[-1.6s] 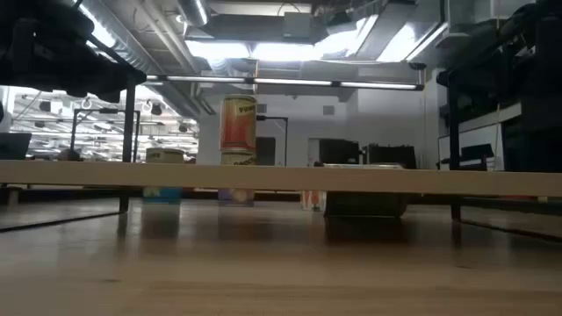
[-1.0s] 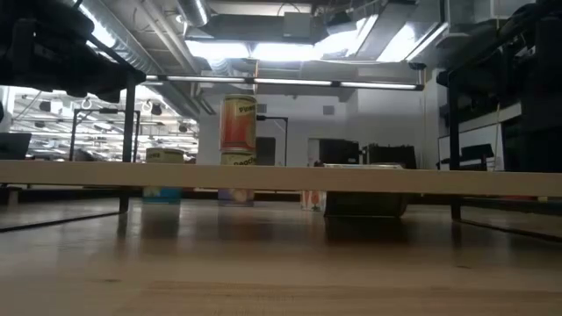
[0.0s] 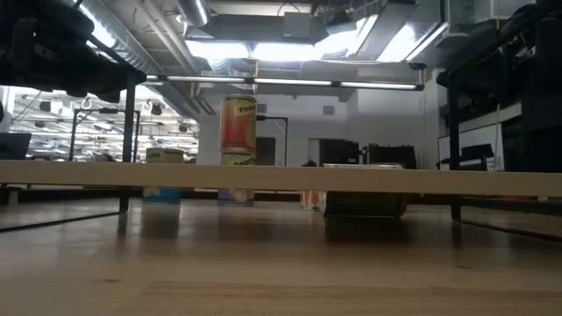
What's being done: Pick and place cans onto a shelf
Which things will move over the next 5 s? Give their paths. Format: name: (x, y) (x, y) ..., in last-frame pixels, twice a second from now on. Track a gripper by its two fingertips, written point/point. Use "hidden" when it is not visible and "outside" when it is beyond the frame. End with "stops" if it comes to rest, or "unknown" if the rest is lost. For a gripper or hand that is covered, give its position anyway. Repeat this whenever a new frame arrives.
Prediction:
robot's left gripper: (144, 77)/(143, 76) (144, 76)/(143, 76) (144, 77)/(143, 76) (149, 72)/(148, 70) (153, 69)/(149, 63) (155, 71)/(153, 64) (152, 48)/(153, 40) (169, 48)/(173, 43) (177, 72)/(180, 71) (177, 106)/(179, 106) (178, 130)/(179, 130)

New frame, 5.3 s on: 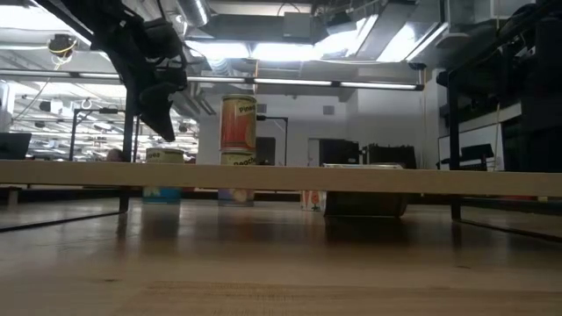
blue tomatoes can: (163, 176) (163, 176) (165, 176) (166, 176) (167, 176) (164, 161) (173, 120) (187, 79) (199, 54) (222, 28) (192, 76)
robot's left gripper: (172, 140)/(174, 140) (167, 145)/(170, 145) (167, 157)/(170, 157) (167, 158)/(168, 158) (166, 156)/(167, 156) (160, 138)/(160, 138) (166, 101)/(166, 101) (175, 68)/(175, 68) (182, 48)/(182, 48) (204, 22)/(204, 22) (193, 56)/(193, 56)

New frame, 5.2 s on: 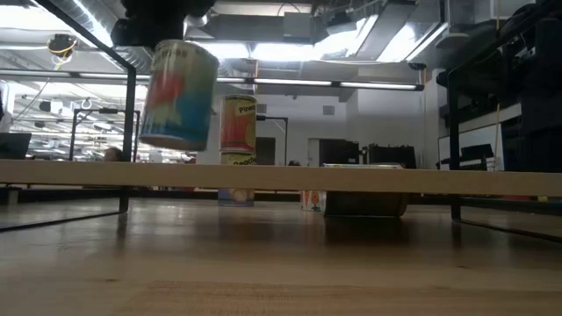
blue tomatoes can: (180, 96) (178, 106) (175, 117) stops
robot's left gripper: (180, 75)/(180, 75) (174, 93)/(174, 93) (170, 99)/(172, 98) (168, 100)/(174, 96) (170, 81)/(177, 75) (236, 43)/(243, 33) (253, 60)/(259, 55) (250, 74)/(257, 70) (250, 95)/(257, 92) (250, 99)/(256, 97) (249, 100)/(255, 97)

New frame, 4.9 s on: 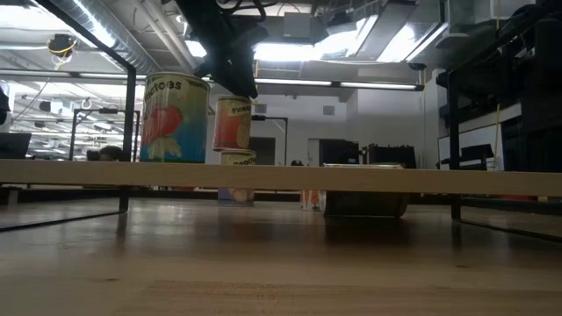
red pineapple can: (233, 124) (233, 124) (236, 123) (239, 121) (233, 96) (222, 56) (210, 15) (183, 28) (152, 54) (121, 80) (117, 86)
robot's left gripper: (250, 99)/(256, 97) (250, 100)/(253, 99) (251, 99)/(251, 99) (252, 97)/(252, 97) (261, 70)/(261, 70) (270, 25)/(270, 25) outside outside outside (115, 6)/(115, 6) (116, 15)/(114, 14)

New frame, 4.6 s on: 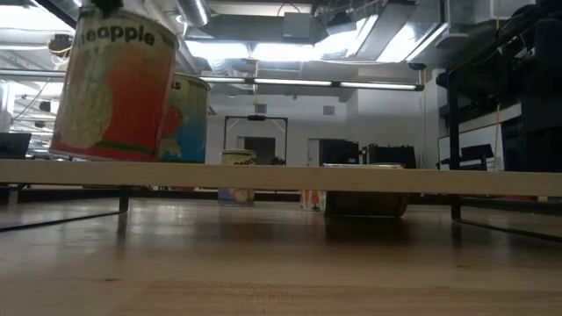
robot's left gripper: (116, 12)/(116, 12) (114, 20)/(111, 18) (119, 25)/(107, 19) (119, 14)/(102, 3) outside outside (266, 53)/(271, 51) (248, 105)/(252, 104) (253, 128)/(258, 126) (245, 143)/(249, 142) (246, 149)/(250, 148)

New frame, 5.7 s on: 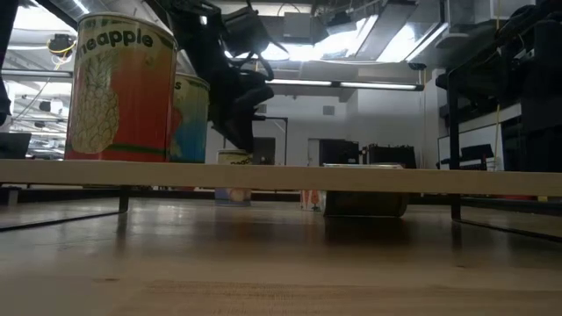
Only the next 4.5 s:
purple peaches can: (234, 178) (256, 162) (282, 134) (298, 88) (265, 87) (258, 106) (252, 120) stops
robot's left gripper: (249, 153)/(252, 152) (251, 151)/(252, 151) (298, 93)/(298, 93) (301, 33)/(301, 33) (267, 43)/(267, 43) (260, 77)/(260, 77) (260, 78)/(260, 78) (262, 79)/(262, 78) (263, 80)/(263, 78) (267, 78)/(268, 74)

